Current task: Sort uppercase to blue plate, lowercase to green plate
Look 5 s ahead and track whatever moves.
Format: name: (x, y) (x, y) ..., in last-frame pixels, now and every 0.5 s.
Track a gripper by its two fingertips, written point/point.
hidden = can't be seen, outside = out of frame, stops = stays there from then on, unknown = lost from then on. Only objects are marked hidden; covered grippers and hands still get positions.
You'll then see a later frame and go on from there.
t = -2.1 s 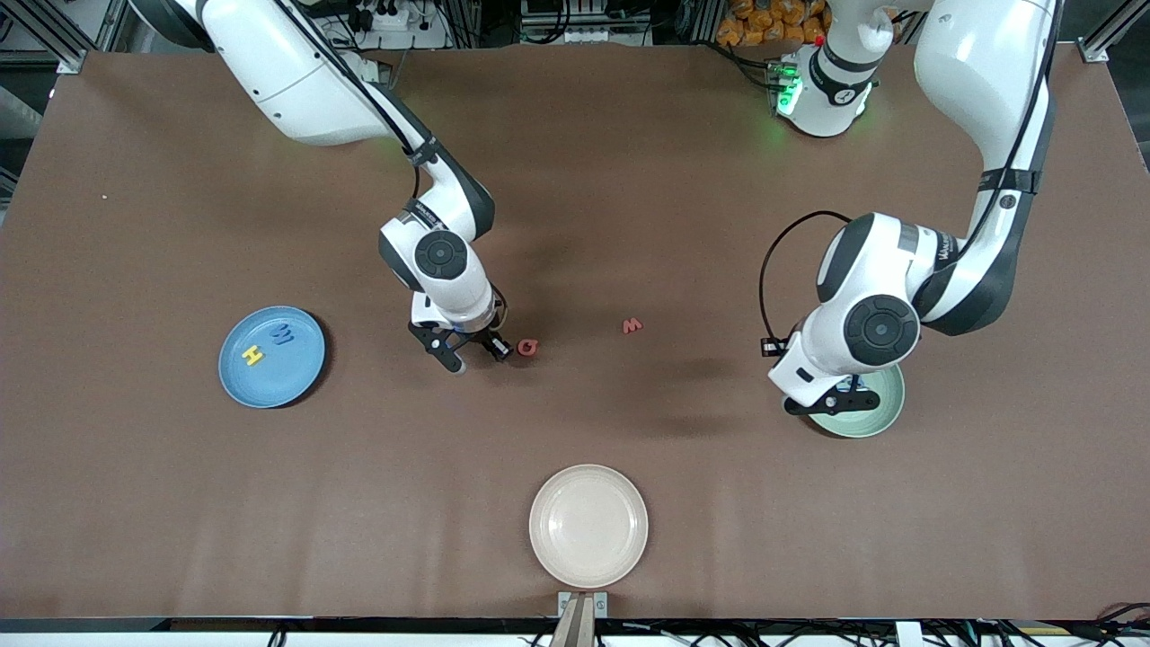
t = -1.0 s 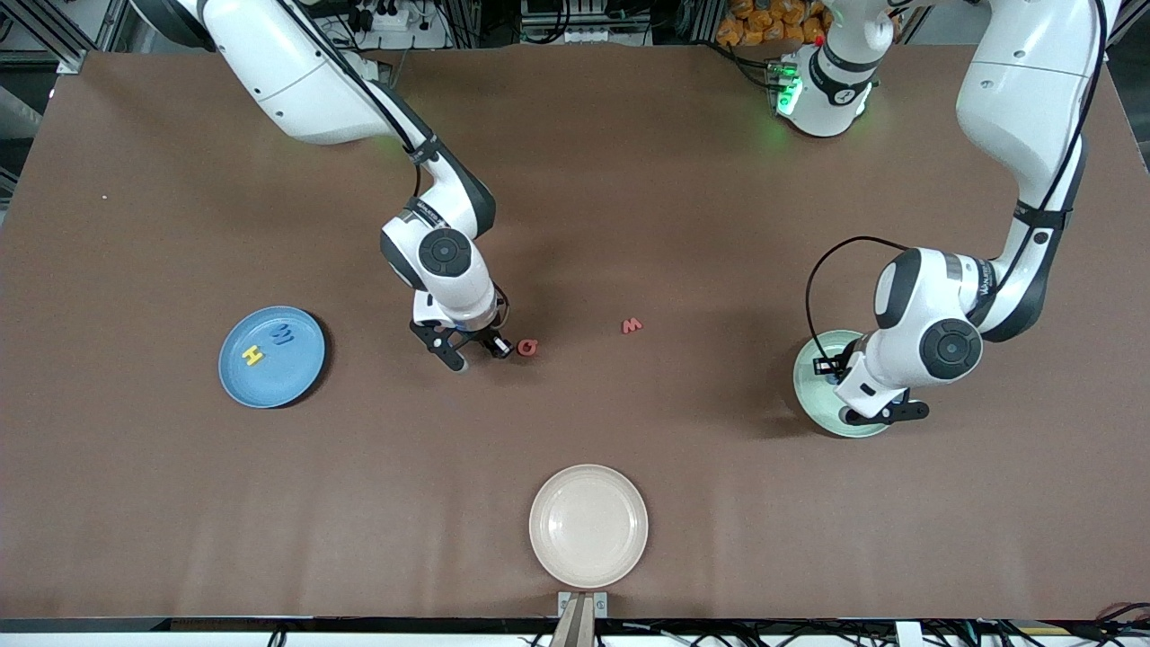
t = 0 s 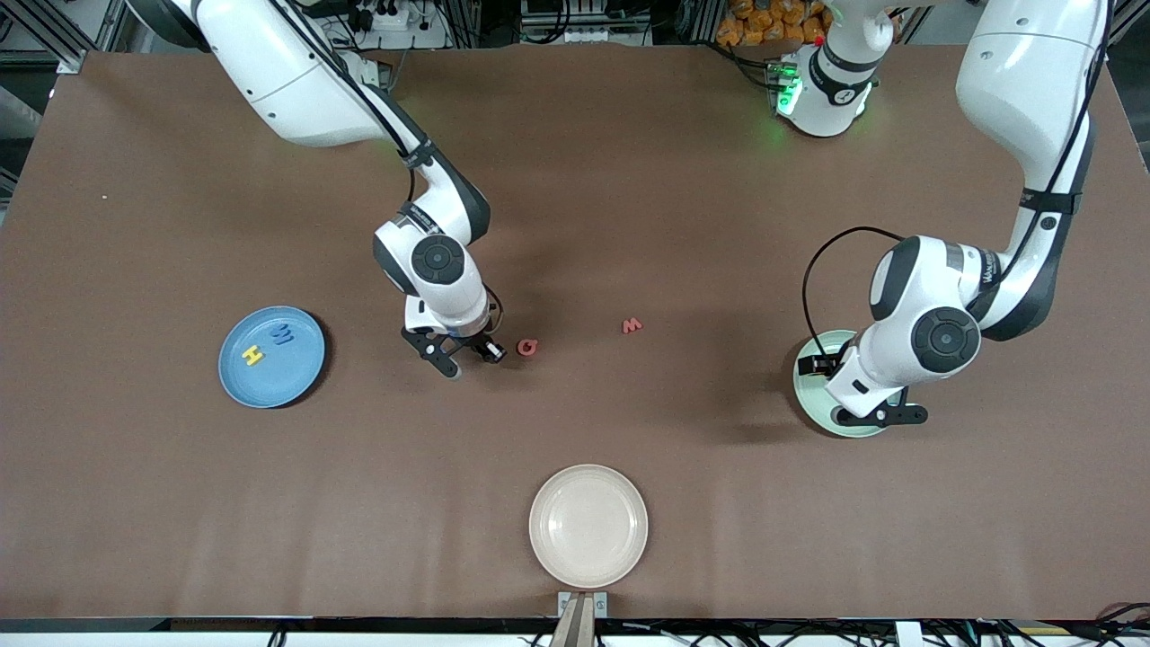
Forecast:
robot's left gripper: (811, 371)/(863, 368) (785, 360)/(839, 361) (746, 348)/(800, 353) (742, 347)/(796, 352) (730, 344)/(783, 349) (676, 329)/(728, 333) (626, 321)/(676, 316) (614, 325)/(660, 310) (614, 331)/(655, 311) stops
robot's right gripper: (477, 348)/(487, 357) (453, 359)/(464, 367) (412, 372)/(425, 376) (357, 372)/(372, 373) (292, 378)/(307, 375) (273, 367)/(287, 362) (280, 364)/(294, 359) (279, 364)/(301, 357) (277, 364)/(301, 357) (297, 350)/(324, 348) (378, 322)/(404, 328)

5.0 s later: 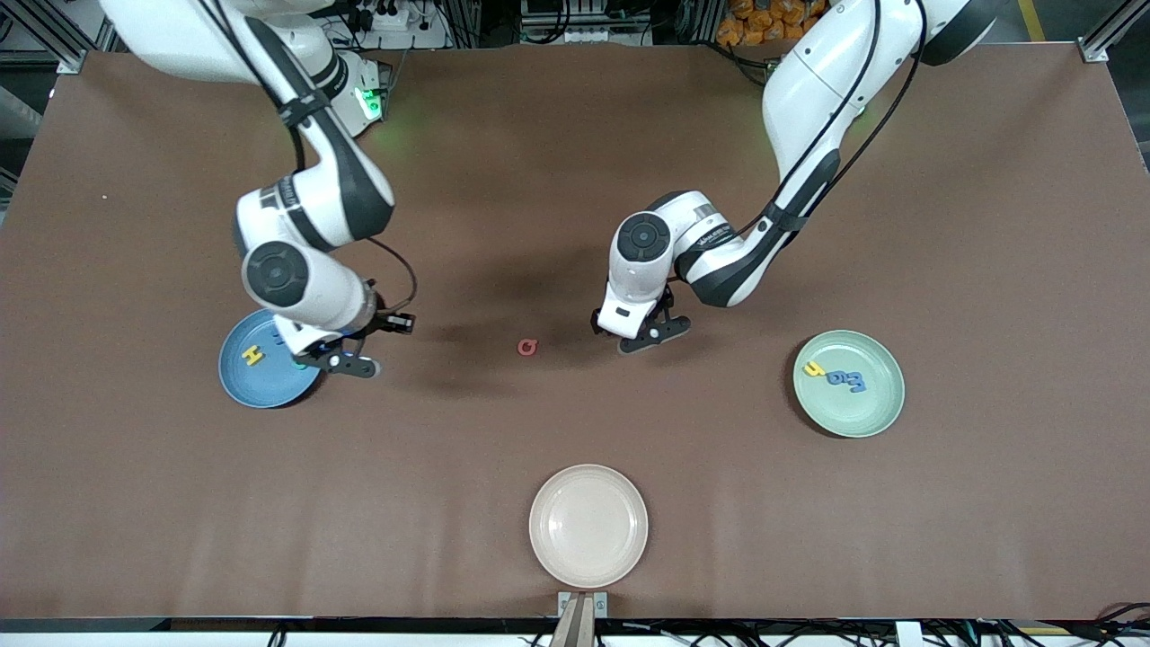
robot's left gripper: (608, 331)/(650, 315) (610, 333)/(652, 319) (613, 334)/(652, 321) (616, 334)/(644, 325) (621, 333)/(639, 328) (626, 345)/(644, 339) (667, 370)/(687, 366) (727, 379)/(748, 376) (771, 383)/(793, 382) (810, 388)/(832, 388) (832, 384)/(854, 384)
robot's right gripper: (376, 323)/(402, 328) (458, 313)/(480, 323) (491, 319)/(517, 332) (508, 327)/(533, 342) (506, 335)/(531, 349) (513, 338)/(537, 352) stops

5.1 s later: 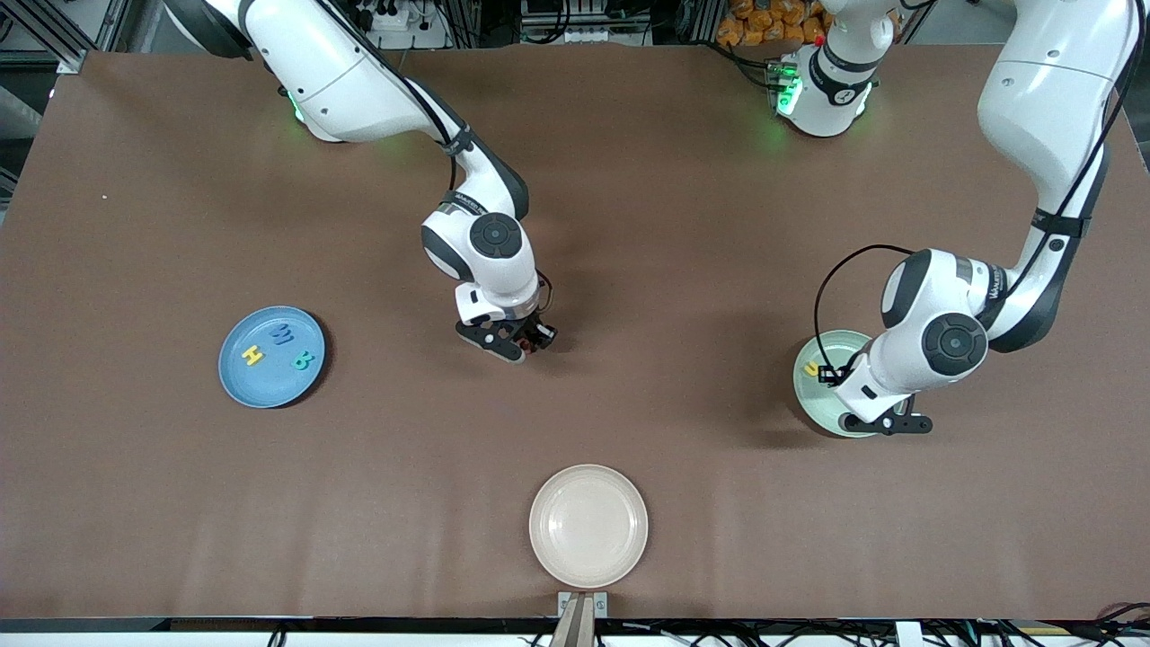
red letter Q: (526, 347) (526, 347) (515, 352) (495, 361) (469, 374) (439, 385) (391, 390) (315, 384) (269, 376) (266, 376) (275, 379)
robot's left gripper: (832, 384)/(853, 384) (834, 386)/(886, 388) (850, 363)/(910, 366) (860, 350)/(925, 353) (886, 306)/(959, 306) (903, 277)/(979, 275) (921, 260)/(996, 256) (933, 238)/(1009, 232) (941, 239)/(1016, 231) (958, 241)/(1035, 231) (950, 239)/(1029, 231)
robot's right gripper: (518, 339)/(534, 347) (519, 340)/(534, 347) (507, 347)/(523, 355) (482, 359)/(498, 365) (458, 369)/(475, 373) (429, 380)/(447, 381) (381, 382)/(399, 381) (310, 381)/(329, 376) (255, 373)/(273, 366) (252, 375)/(271, 367) (241, 377)/(277, 363)

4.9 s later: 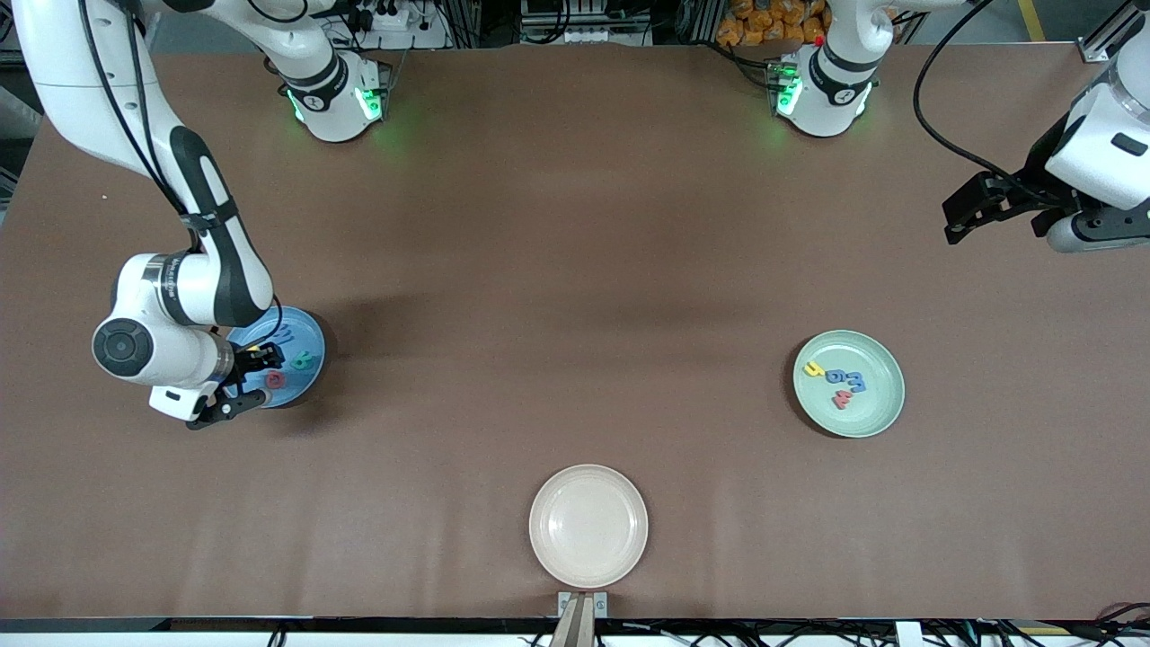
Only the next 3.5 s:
robot's right gripper: (244, 377)/(277, 364) (216, 369)/(265, 359) (149, 325)/(209, 322) (72, 281)/(145, 280) (52, 257)/(128, 260) stops

